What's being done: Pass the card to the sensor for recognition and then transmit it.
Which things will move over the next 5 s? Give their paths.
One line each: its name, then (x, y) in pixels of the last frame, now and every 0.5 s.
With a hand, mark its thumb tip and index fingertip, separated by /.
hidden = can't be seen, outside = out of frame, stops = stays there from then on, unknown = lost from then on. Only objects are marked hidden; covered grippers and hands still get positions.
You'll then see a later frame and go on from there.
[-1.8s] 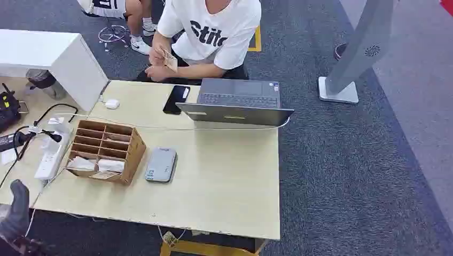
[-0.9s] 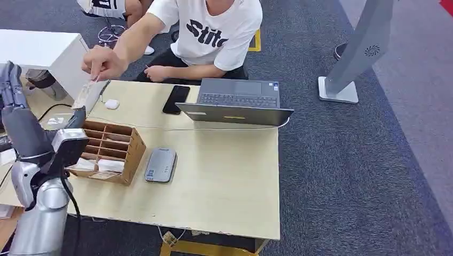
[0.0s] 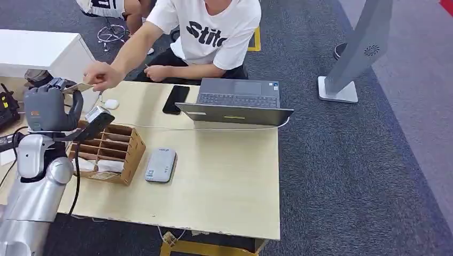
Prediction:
tan card: (79, 88) (111, 106) (141, 127) (156, 145) (155, 154) (150, 151) (141, 134) (131, 117) (98, 58) (92, 37) (136, 56)
grey robot hand: (77, 91)/(73, 83) (111, 108)/(108, 100) (140, 129)/(139, 119) (154, 147)/(154, 137) (153, 156)/(153, 145) (148, 154)/(148, 143) (139, 138)/(137, 127) (130, 121)/(126, 111) (96, 63)/(91, 51) (94, 49)/(82, 30) (114, 93)/(108, 44)
human hand on the left: (93, 88)/(86, 83) (111, 94)/(106, 93) (121, 97)/(118, 100) (121, 97)/(118, 100) (122, 97)/(118, 100) (122, 96)/(118, 99) (121, 95)/(117, 97) (120, 94)/(117, 96) (95, 50)/(83, 62) (92, 32)/(81, 44) (134, 50)/(129, 55)

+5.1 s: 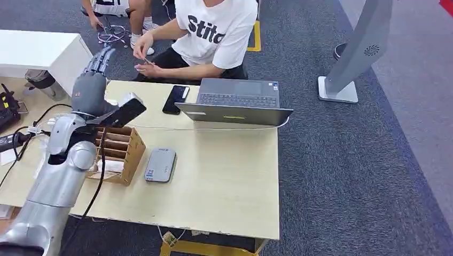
tan printed card: (103, 175) hidden (103, 175) (103, 175) (103, 175) (103, 175) (103, 175) (104, 176) (92, 194) (81, 224) (123, 225)
grey robot hand: (118, 104)/(115, 48) (119, 153)/(120, 108) (84, 213)/(101, 158) (90, 208)/(92, 159) (92, 205)/(89, 159) (91, 202)/(87, 159) (92, 199)/(89, 157) (94, 192)/(93, 163) (95, 182)/(97, 172) (94, 175)/(98, 168) (96, 168)/(99, 161)
human hand on the left: (144, 54)/(141, 58) (155, 55)/(142, 57) (158, 64)/(139, 63) (159, 65)/(142, 67) stops
human hand on the right: (139, 65)/(134, 67) (142, 57)/(139, 57) (139, 66)/(135, 67) (141, 69)/(137, 71) stops
bystander's hand: (103, 25)/(98, 30) (103, 25)/(99, 30) (102, 25)/(98, 31) (100, 27)/(96, 32) (95, 26)/(91, 31) (91, 24)/(86, 28) outside outside outside outside outside

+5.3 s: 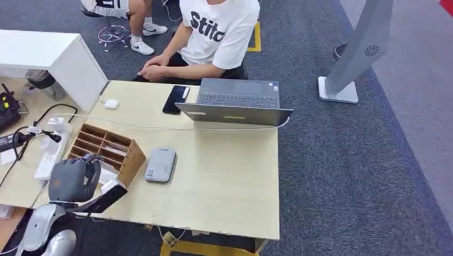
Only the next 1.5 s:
tan card: (101, 164) (109, 141) (116, 118) (124, 95)
grey robot hand: (98, 163)/(100, 157) (104, 139)/(106, 133) (110, 115)/(112, 108) (117, 91)/(118, 84)
human hand on the left: (159, 66)/(143, 69) (146, 73)/(137, 80) (132, 79)/(130, 91) (119, 86)/(124, 101)

